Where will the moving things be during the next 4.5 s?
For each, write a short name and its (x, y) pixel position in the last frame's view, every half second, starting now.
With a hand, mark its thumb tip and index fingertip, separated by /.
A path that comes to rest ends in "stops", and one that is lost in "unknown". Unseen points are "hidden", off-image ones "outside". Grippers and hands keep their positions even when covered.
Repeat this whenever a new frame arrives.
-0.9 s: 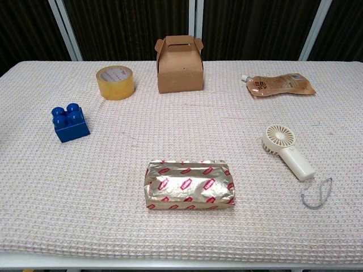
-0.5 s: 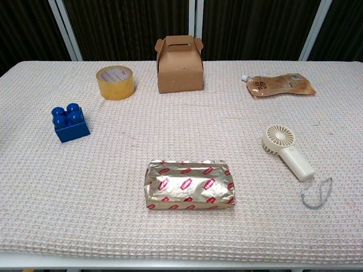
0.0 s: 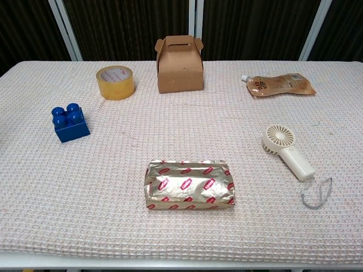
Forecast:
robot hand: outside outside outside (343, 162)/(303, 144) (331, 162)/(292, 146) (329, 166)/(290, 148) (330, 164)/(292, 146) (353, 117)/(319, 100) outside outside

